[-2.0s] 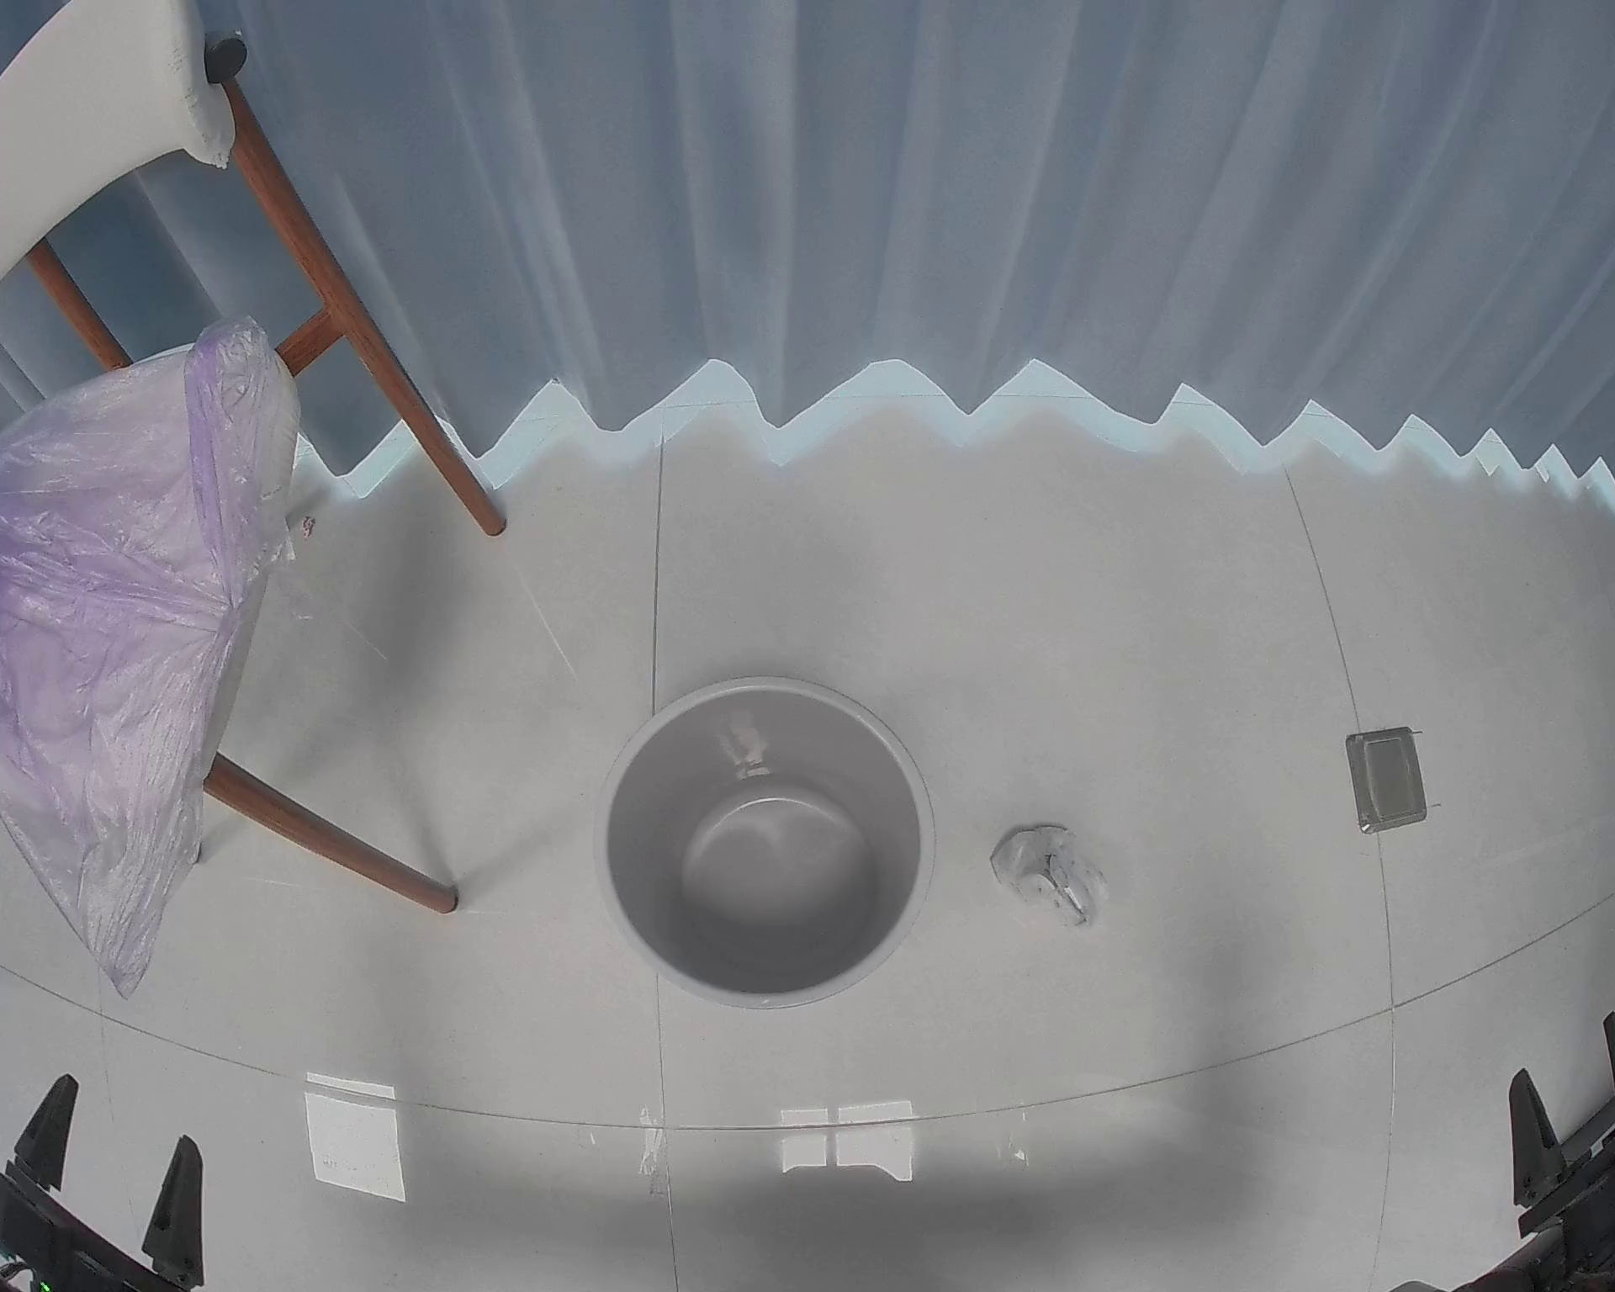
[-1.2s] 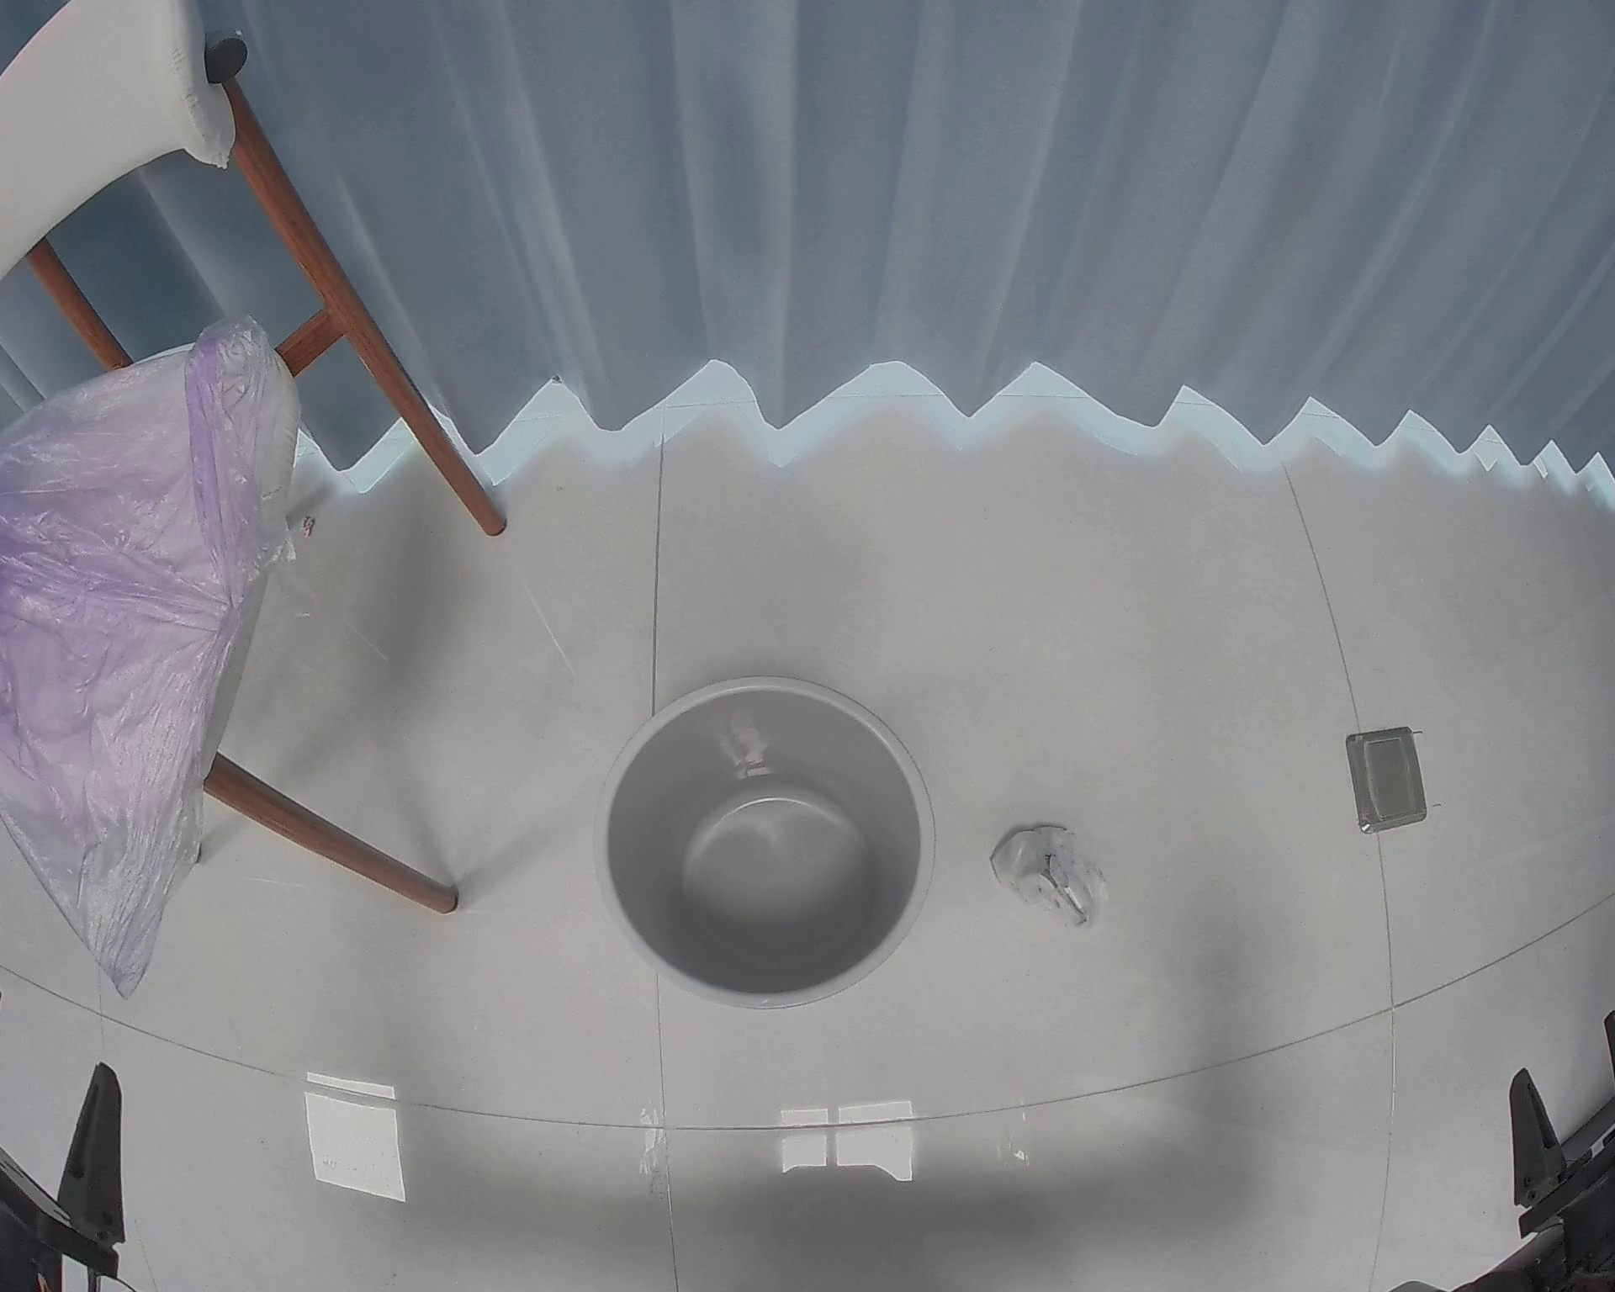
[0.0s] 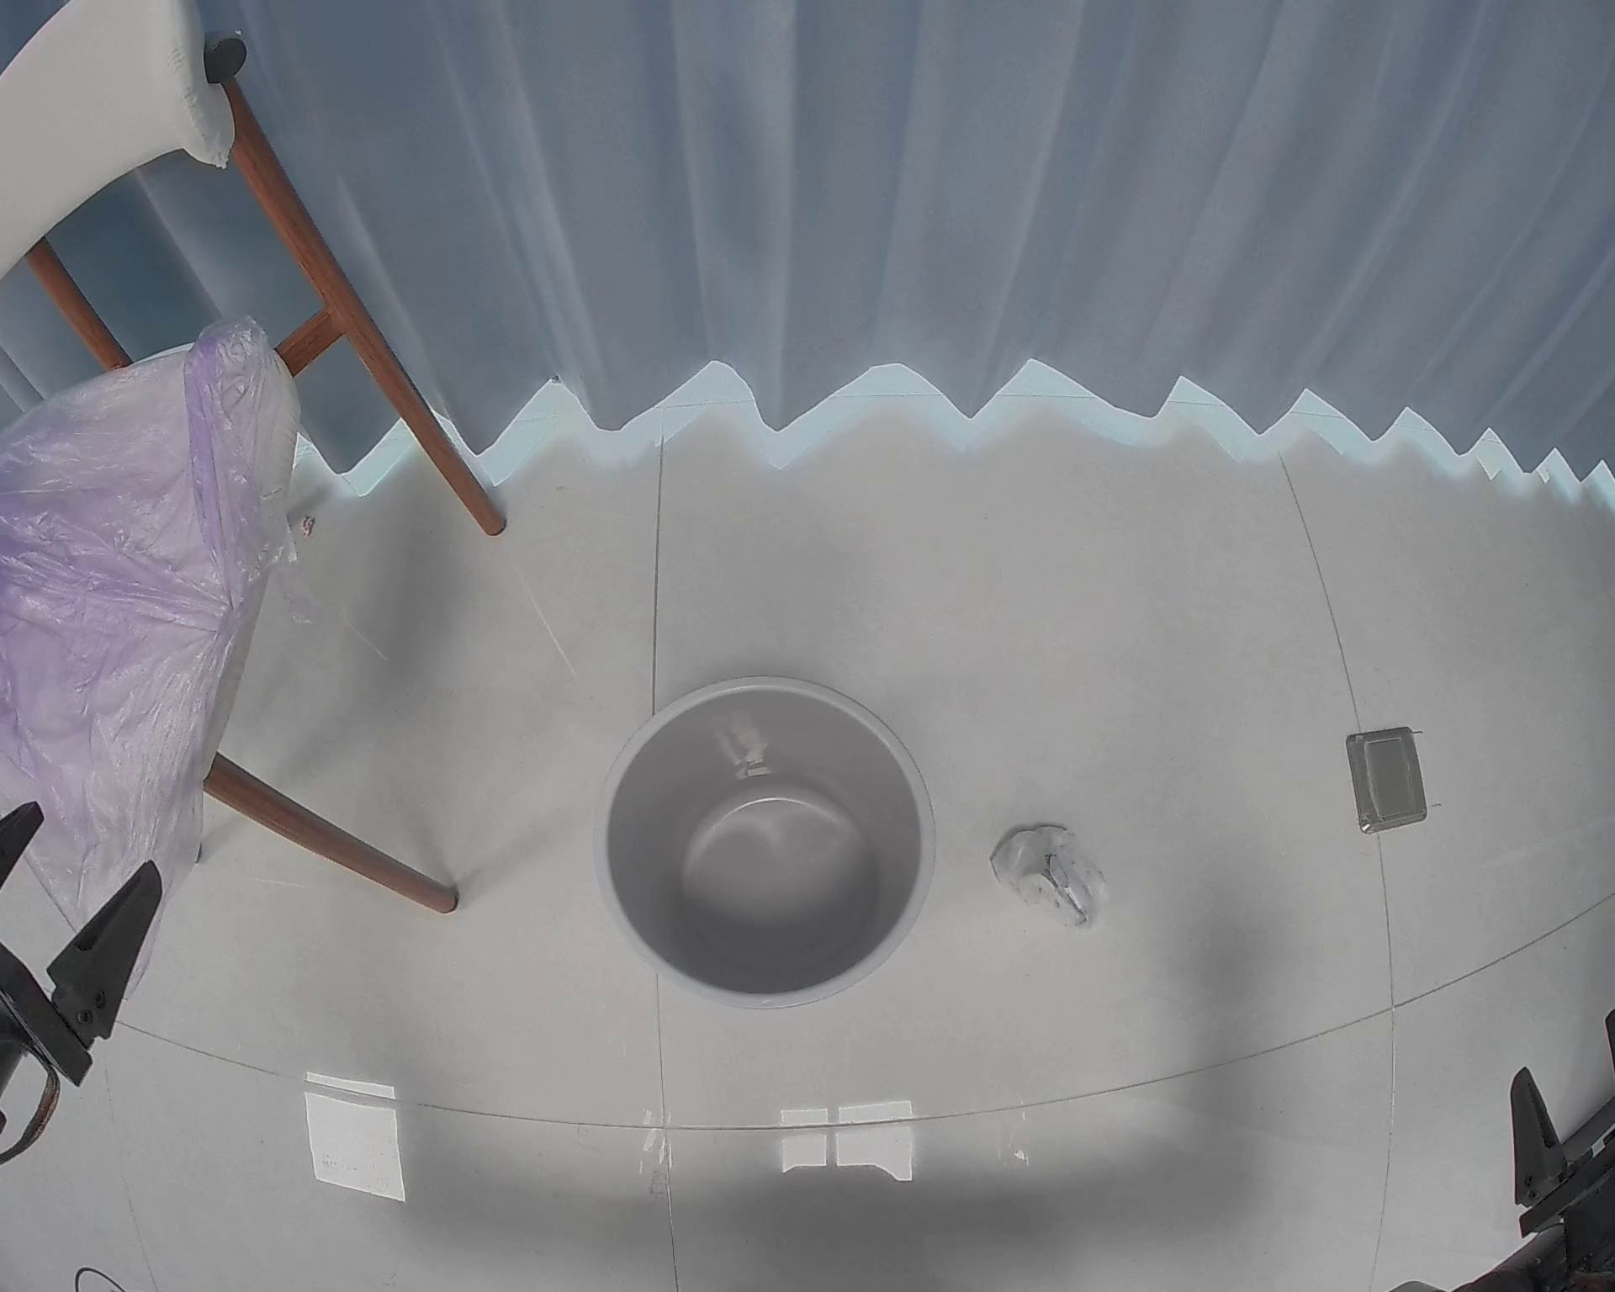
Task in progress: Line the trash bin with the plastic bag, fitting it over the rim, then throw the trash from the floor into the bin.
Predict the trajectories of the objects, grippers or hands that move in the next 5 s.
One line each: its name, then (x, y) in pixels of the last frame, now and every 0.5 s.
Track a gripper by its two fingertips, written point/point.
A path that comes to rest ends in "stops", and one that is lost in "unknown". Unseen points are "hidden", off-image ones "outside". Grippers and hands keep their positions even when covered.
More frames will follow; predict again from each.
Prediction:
robot's left gripper: (37, 810)/(148, 872) (68, 740)/(183, 802) (108, 692)/(229, 773) (113, 644)/(235, 725) (115, 602)/(243, 693) (115, 580)/(249, 649) (149, 557)/(278, 611) (186, 545)/(300, 588) (236, 579)/(243, 581) (195, 579)/(202, 582) (185, 598)/(192, 598)

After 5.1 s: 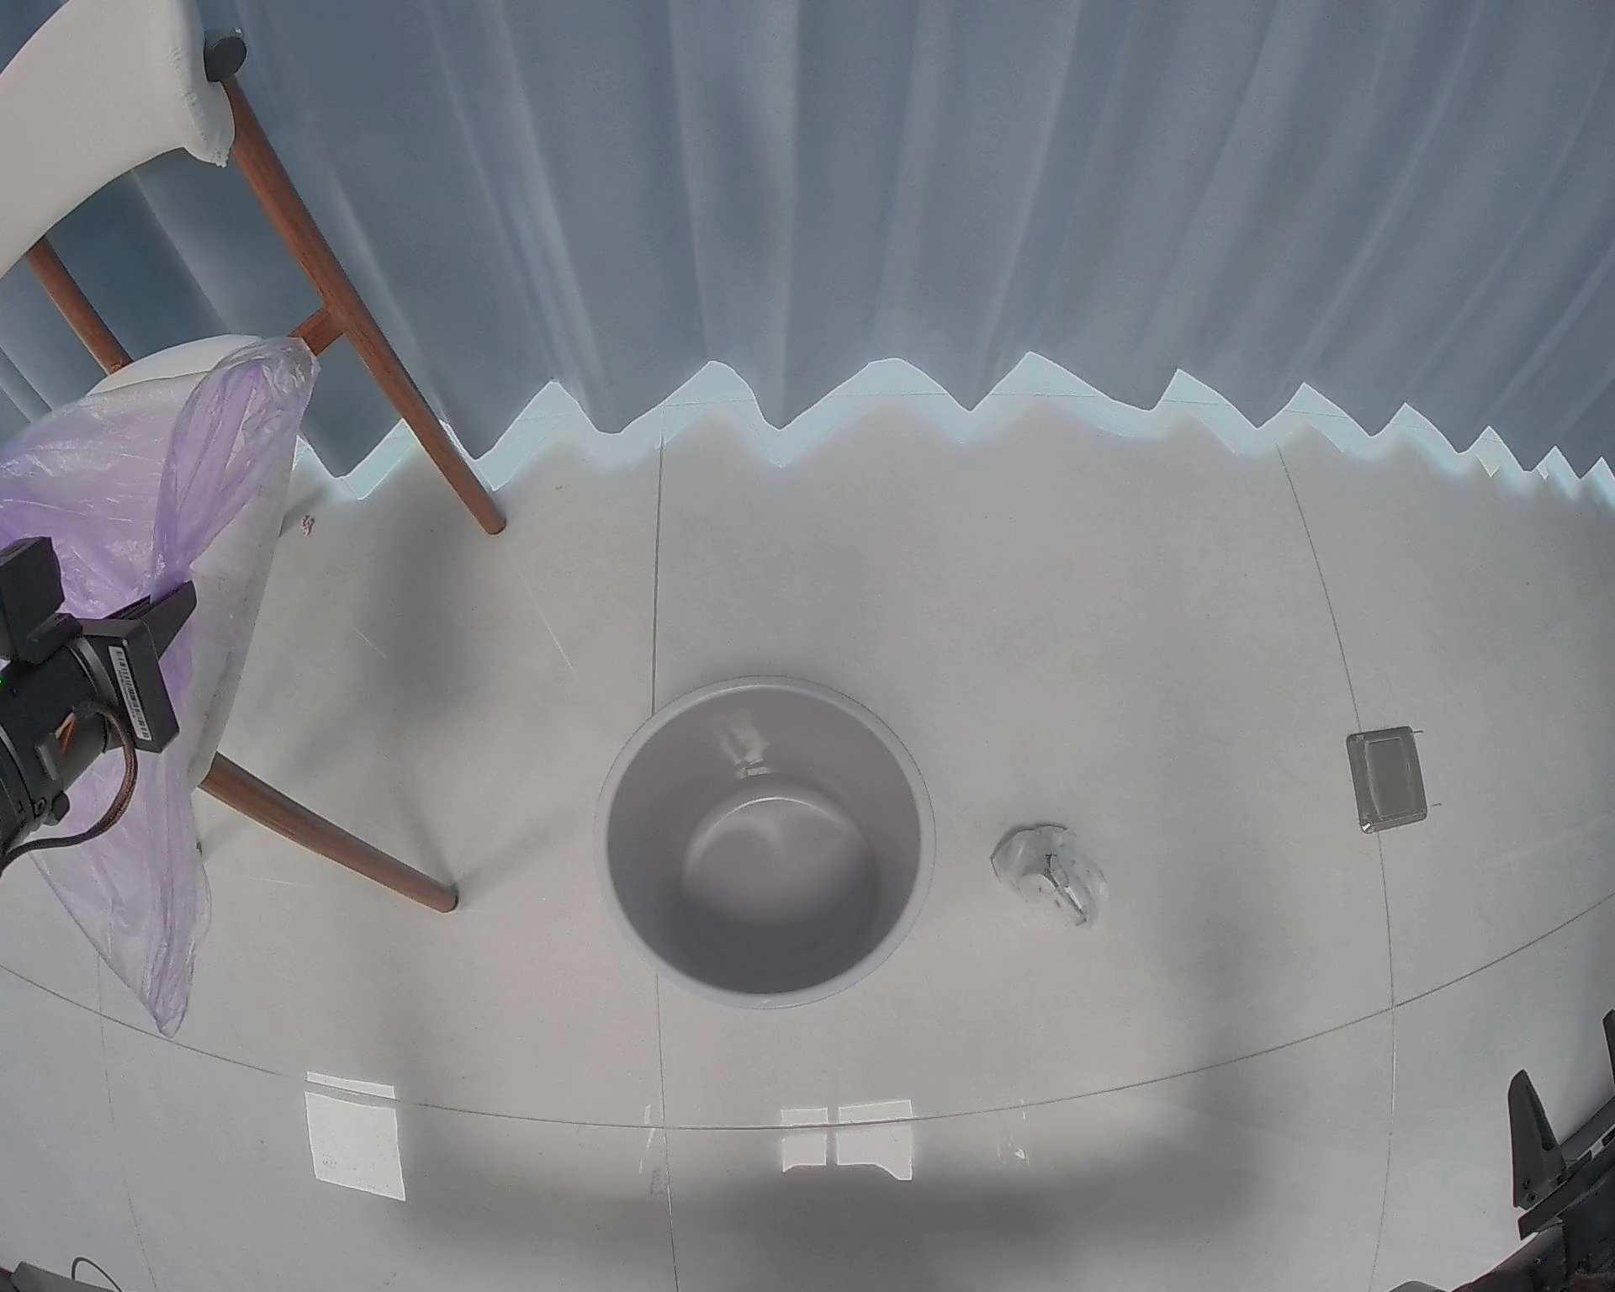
purple plastic bag: (114, 643) (112, 624) (137, 619) (179, 621) (208, 620) (293, 664) (434, 739) (500, 767) (519, 758) (534, 747) (549, 736)
robot's left gripper: (182, 593)/(188, 593) (155, 523)/(160, 520) (134, 470)/(132, 461) (122, 488)/(114, 474) (57, 456)/(47, 437) (91, 506)/(80, 486) (193, 534)/(182, 513) (265, 537)/(255, 519) (355, 628)/(347, 612) (421, 611)/(414, 595) (476, 595)/(470, 580)

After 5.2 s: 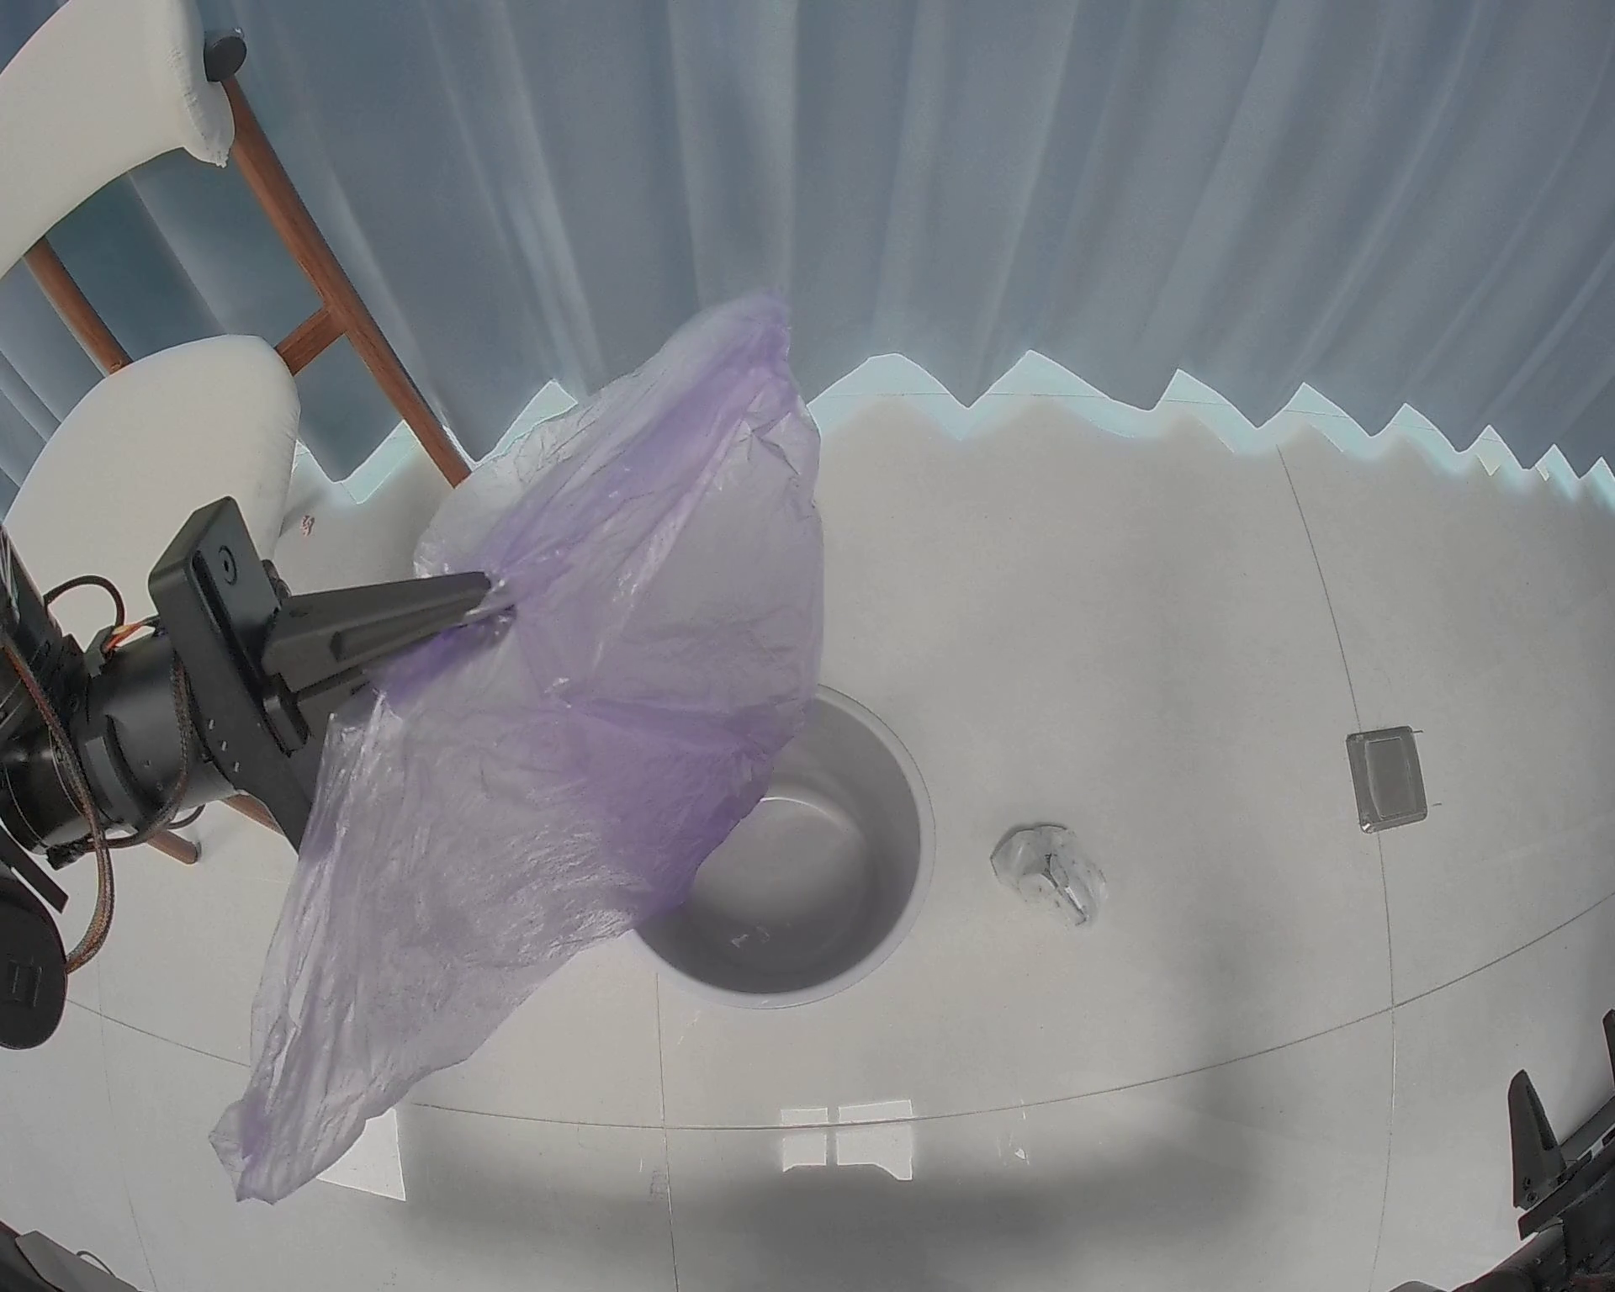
purple plastic bag: (555, 732) (591, 752) (626, 760) (651, 754) (669, 753) (677, 756) (691, 764) (710, 775) (709, 806) (707, 828) (737, 840)
robot's left gripper: (500, 605)/(495, 590) (552, 587)/(547, 573) (605, 599)/(601, 585) (644, 576)/(641, 563) (662, 601)/(659, 590) (680, 631)/(679, 621) (649, 628)/(647, 619) (645, 638)/(643, 629) (645, 658)/(642, 649) (673, 680)/(670, 670) (659, 791)/(654, 784)

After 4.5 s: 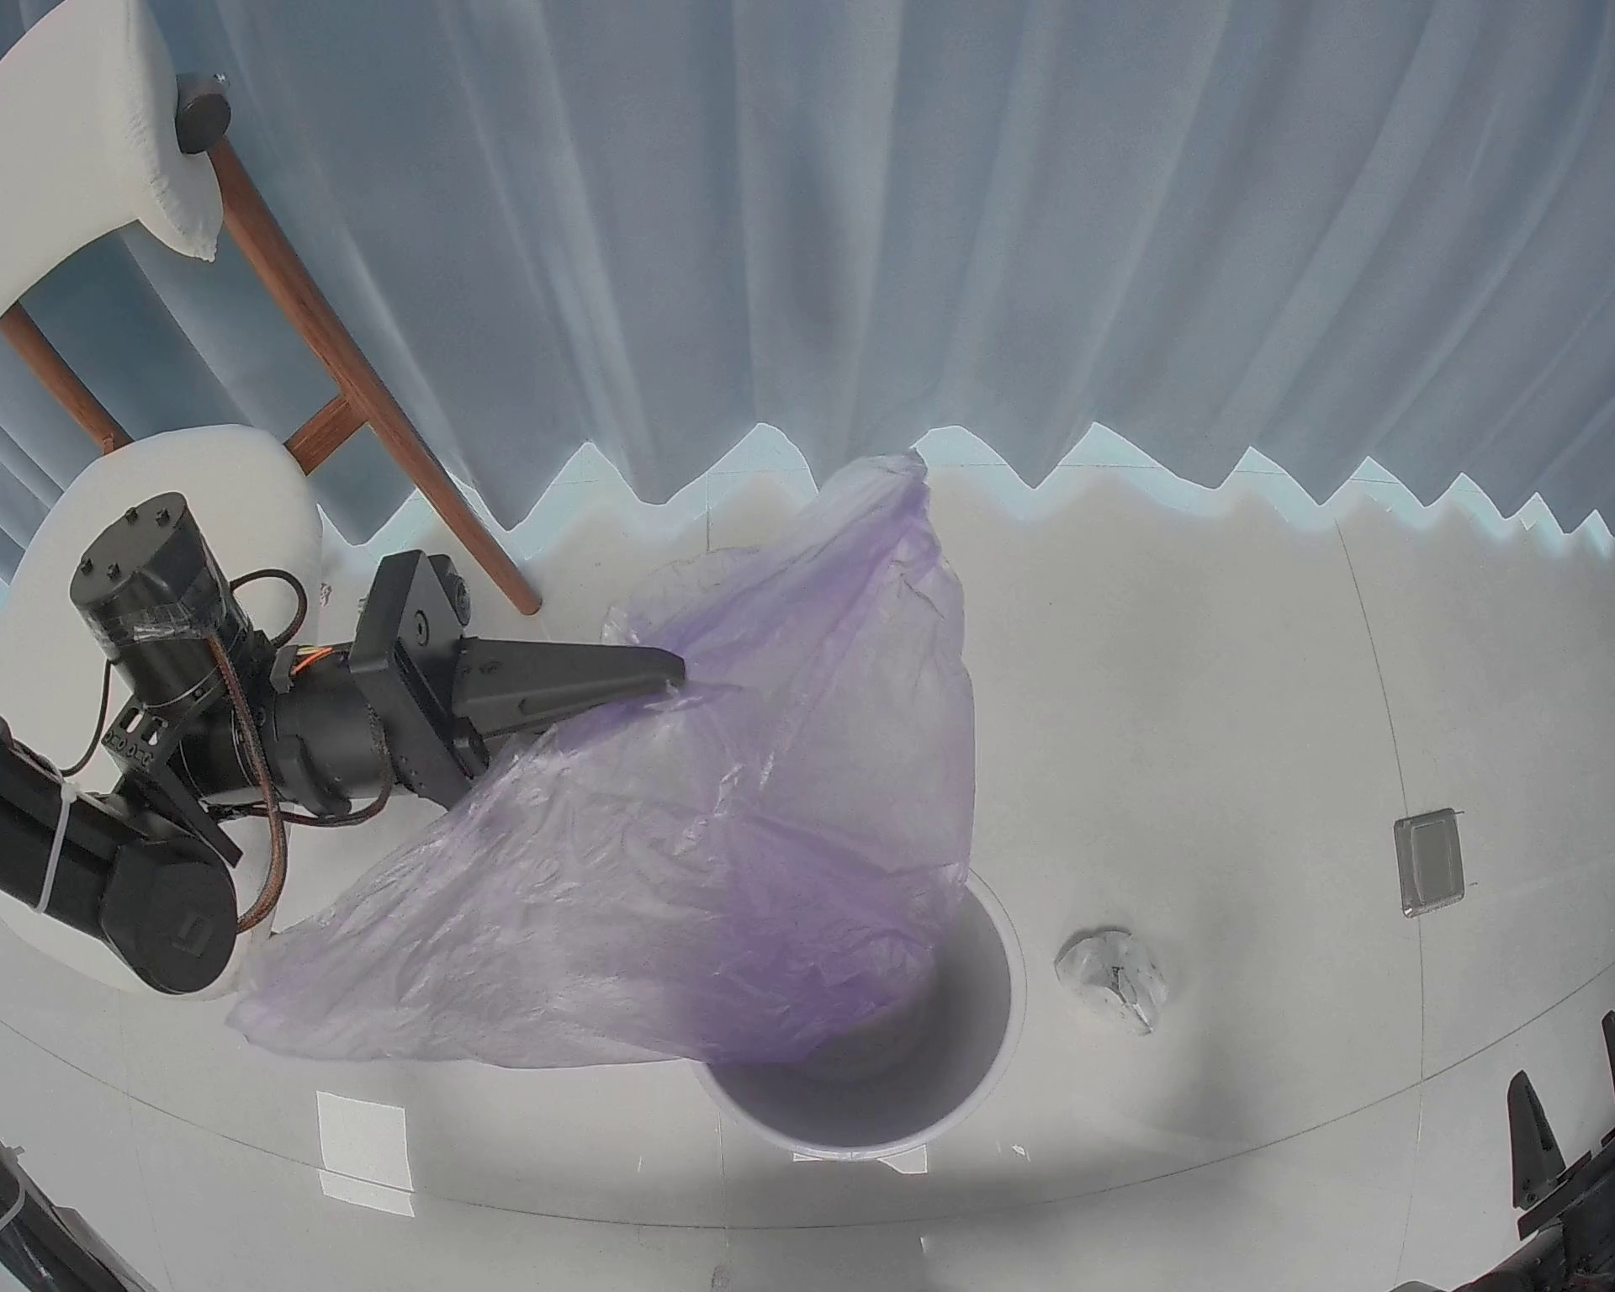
purple plastic bag: (707, 828) (737, 840) (744, 863) (751, 877) (760, 889) (768, 895) (767, 909) (752, 934) (769, 939) (775, 922) (777, 906)
robot's left gripper: (673, 680)/(670, 670) (659, 791)/(654, 784) (666, 837)/(662, 830) (677, 868)/(673, 861) (692, 889)/(688, 882) (705, 908)/(701, 900) (709, 905)/(706, 898) (741, 858)/(738, 851) (750, 861)/(748, 854) (789, 811)/(788, 804) (836, 770)/(835, 762)
robot's right gripper: (1522, 1079)/(1607, 1025) (1529, 1071)/(1610, 1018) (1516, 935)/(1569, 923) (1306, 803)/(1378, 837) (1129, 724)/(1210, 763) (1024, 724)/(1080, 746) (949, 830)/(954, 832) (858, 928)/(864, 928) (918, 980)/(924, 980) (1073, 939)/(1079, 940) (940, 1112)/(947, 1110)

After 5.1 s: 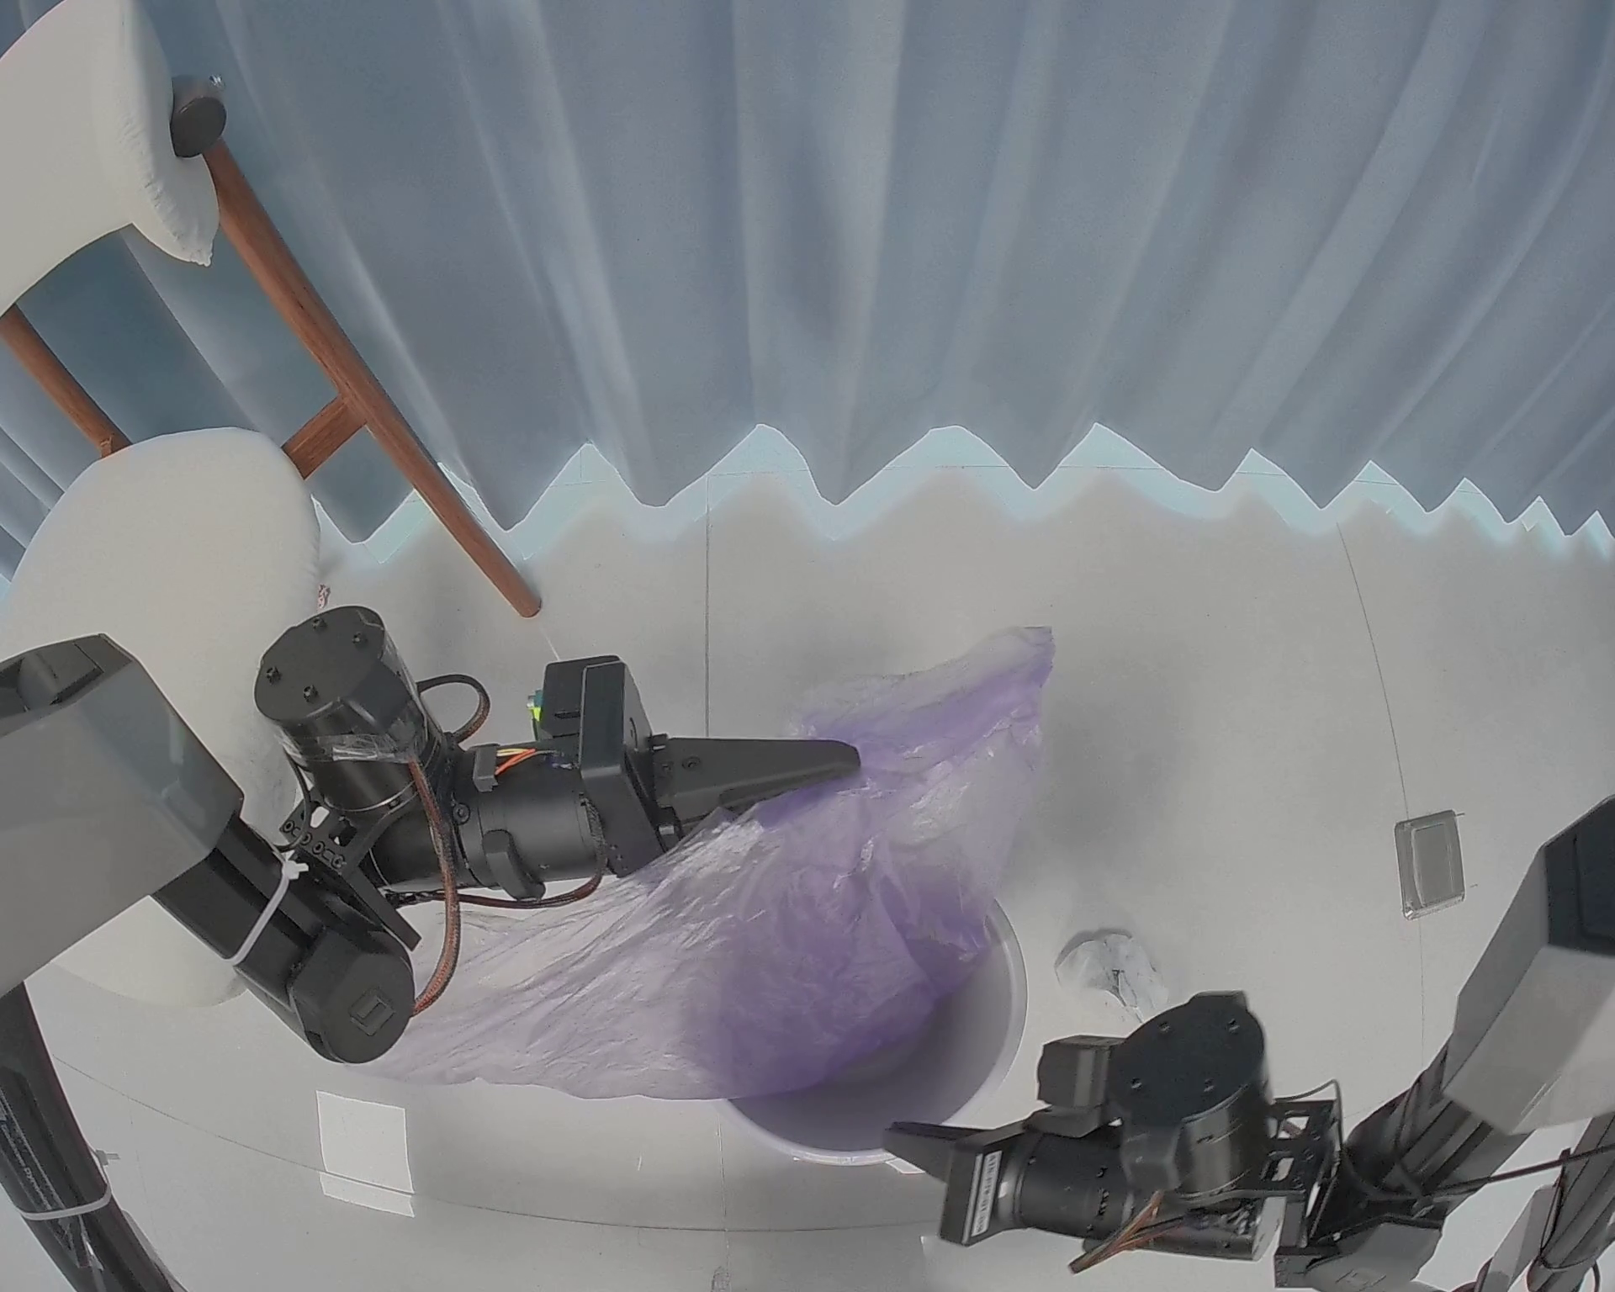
purple plastic bag: (777, 903) (781, 874) (784, 844) (786, 822) (782, 828) (793, 826) (845, 807) (858, 811) (813, 853) (805, 838) (807, 863)
robot's left gripper: (849, 766)/(849, 759) (848, 695)/(847, 687) (870, 667)/(869, 658) (874, 667)/(873, 658) (874, 667)/(873, 658) (875, 679)/(874, 670) (875, 690)/(874, 681) (870, 728)/(869, 720) (837, 740)/(837, 733) (818, 723)/(817, 715) (804, 814)/(807, 810)
robot's right gripper: (896, 1140)/(903, 1138) (755, 1139)/(762, 1137) (668, 1134)/(675, 1133) (518, 1118)/(525, 1117) (489, 1094)/(497, 1094) (594, 950)/(602, 951) (759, 859)/(765, 861) (805, 895)/(811, 898) (775, 1053)/(782, 1054) (903, 1074)/(909, 1076) (1057, 959)/(1061, 964)

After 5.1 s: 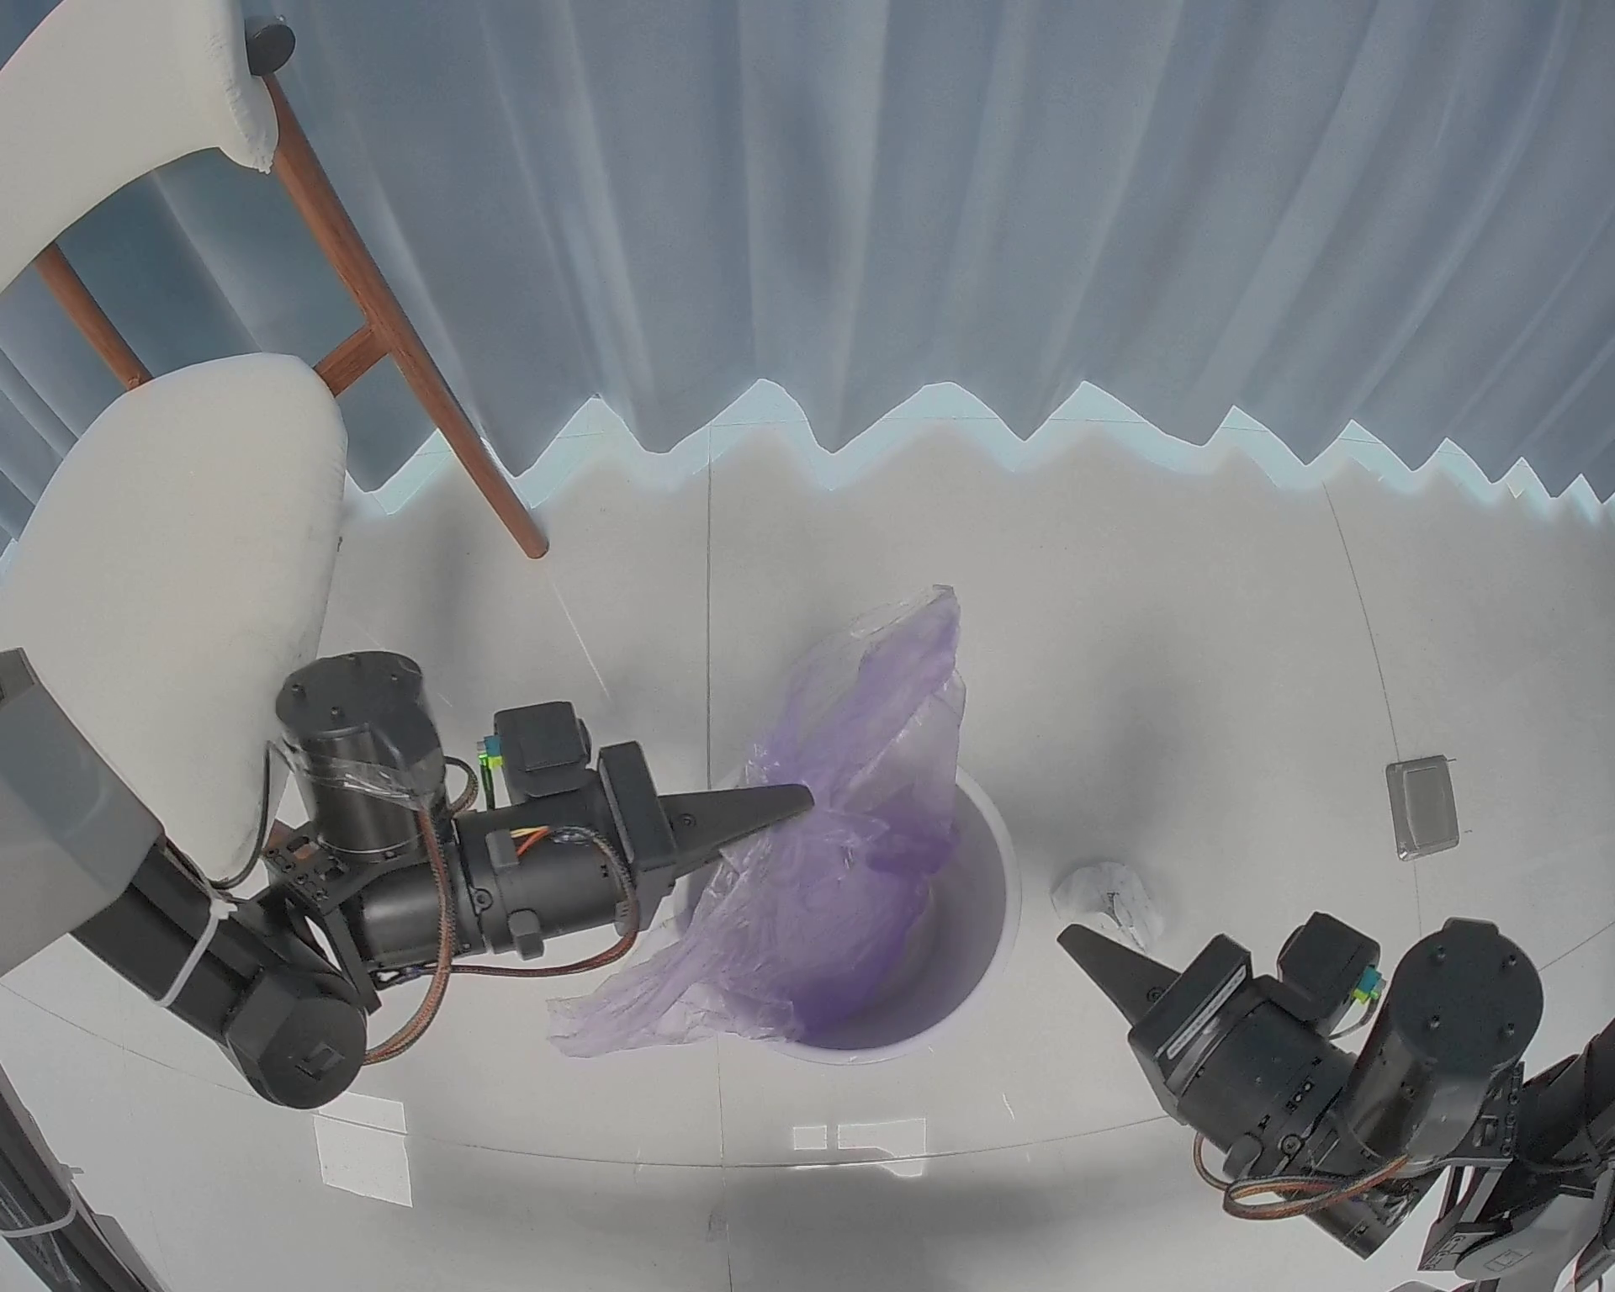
purple plastic bag: (807, 868) (838, 878) (878, 863) (891, 870) (896, 876) (897, 881) (898, 886) (900, 891) (902, 894) stops
robot's left gripper: (802, 801)/(805, 797) (823, 864)/(829, 863) (882, 871)/(889, 875) (936, 927)/(943, 933) (934, 938)/(941, 945) (928, 929)/(935, 935) (926, 937)/(933, 943) (920, 928)/(927, 934) (885, 924)/(940, 965) (723, 861)/(889, 934) (649, 910)/(778, 1018)
robot's right gripper: (1073, 942)/(1077, 947) (1103, 900)/(1105, 908) (1142, 751)/(1148, 769) (1062, 686)/(1149, 818) (993, 824)/(1104, 913) (999, 891)/(1112, 964) (959, 843)/(1072, 921) (973, 879)/(1046, 929) (979, 907)/(985, 912) (1011, 918)/(1018, 921) (1020, 909)/(1027, 913)

